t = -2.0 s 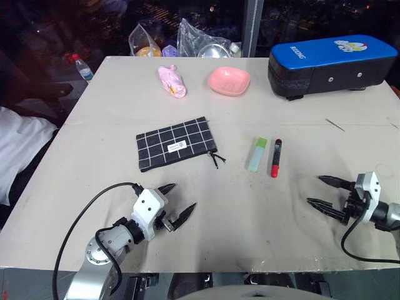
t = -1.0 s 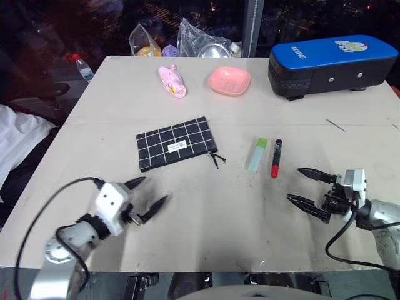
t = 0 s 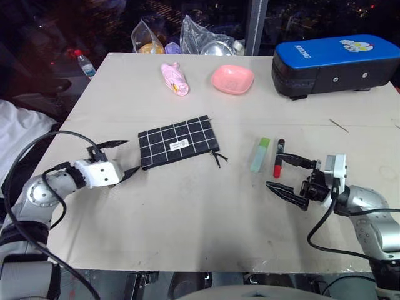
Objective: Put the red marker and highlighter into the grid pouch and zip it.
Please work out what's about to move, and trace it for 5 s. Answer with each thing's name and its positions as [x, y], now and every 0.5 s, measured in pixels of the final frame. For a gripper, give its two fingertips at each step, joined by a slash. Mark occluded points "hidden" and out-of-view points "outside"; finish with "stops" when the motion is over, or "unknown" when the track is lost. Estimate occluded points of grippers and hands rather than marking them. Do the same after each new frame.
black grid pouch: [177, 144] [191, 139] [199, 134] [202, 124] [214, 112] [229, 119] [236, 123] [236, 122] [234, 121] [235, 121] [238, 123]
left gripper: [129, 141]/[140, 166] [159, 135]/[168, 162] [181, 134]/[191, 156] [188, 139]/[189, 142] [190, 119]/[192, 121] [202, 129]/[204, 132] [211, 134]/[212, 136] stops
right gripper: [266, 182]/[276, 154] [267, 182]/[280, 156] [269, 181]/[283, 153] [269, 181]/[283, 153] [269, 178]/[284, 151] [264, 137]/[288, 121] [255, 126]/[278, 117] [254, 119]/[273, 112] [261, 114]/[264, 112] [256, 114]/[258, 112] [250, 119]/[252, 117]

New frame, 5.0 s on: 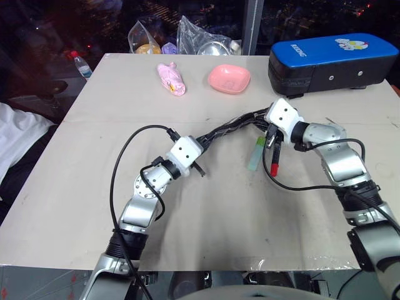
red marker: [276, 158] [276, 158] [276, 158] [276, 158] [276, 158] [276, 158] [276, 158] [276, 158] [280, 156] [288, 152] [279, 127]
right gripper: [250, 119]/[252, 117] [241, 128]/[242, 125] [228, 134]/[229, 130] [221, 137]/[224, 131] [238, 133]/[246, 114] [231, 133]/[236, 122] [228, 139]/[229, 127] [247, 136]/[260, 120] [270, 150]/[291, 140] [287, 161]/[295, 158] [288, 135]/[291, 131]

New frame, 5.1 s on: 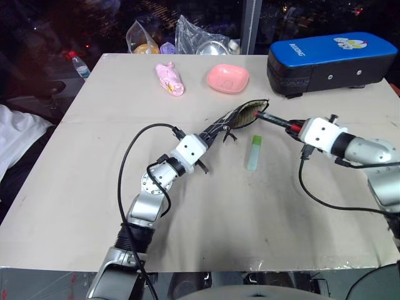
black grid pouch: [237, 120] [238, 123] [239, 127] [238, 129] [238, 126] [238, 122] [238, 121] [238, 122] [241, 124] [250, 131] [252, 132]
red marker: [277, 121] [261, 123] [245, 127] [235, 132] hidden hidden hidden hidden hidden hidden hidden
green highlighter: [257, 154] [257, 154] [257, 154] [257, 154] [256, 154] [255, 153] [261, 143] [275, 123] [270, 117] [246, 136] [244, 136]
left gripper: [211, 130]/[214, 133] [215, 132]/[217, 135] [217, 137]/[219, 139] [216, 135]/[218, 138] [213, 134]/[215, 136] [211, 132]/[212, 134] [210, 132]/[212, 134] [211, 132]/[213, 135] [216, 134]/[218, 136] [228, 142]/[230, 144] [229, 141]/[231, 144]
right gripper: [288, 128]/[290, 123] [270, 126]/[270, 119] [253, 129]/[252, 117] [243, 139]/[244, 123] [243, 148]/[251, 136] [244, 158]/[257, 150] [257, 151]/[266, 147] [278, 130]/[282, 121] [277, 122]/[278, 110] [253, 138]/[251, 127] [244, 146]/[251, 128]

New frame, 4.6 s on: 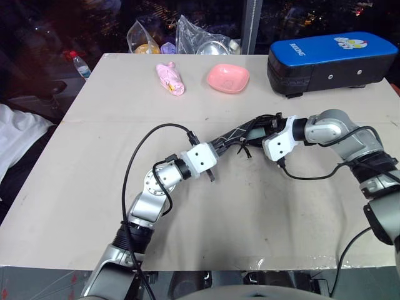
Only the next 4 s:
black grid pouch: [250, 133] [253, 132] [255, 132] [257, 132] [255, 134] [254, 133] [253, 131] [249, 136] [246, 144]
left gripper: [228, 141]/[230, 144] [229, 141]/[231, 144] [231, 141]/[233, 144] [231, 142]/[233, 144] [228, 143]/[230, 146] [227, 144]/[229, 146] [225, 143]/[228, 145] [212, 146]/[220, 155] [194, 154]/[212, 173]
right gripper: [249, 143]/[251, 122] [242, 147]/[251, 130] [235, 151]/[251, 138] [231, 153]/[250, 144] [241, 145]/[243, 142] [263, 136]/[265, 134] [284, 128]/[286, 126] [291, 137]/[301, 130] [292, 156]/[312, 139]

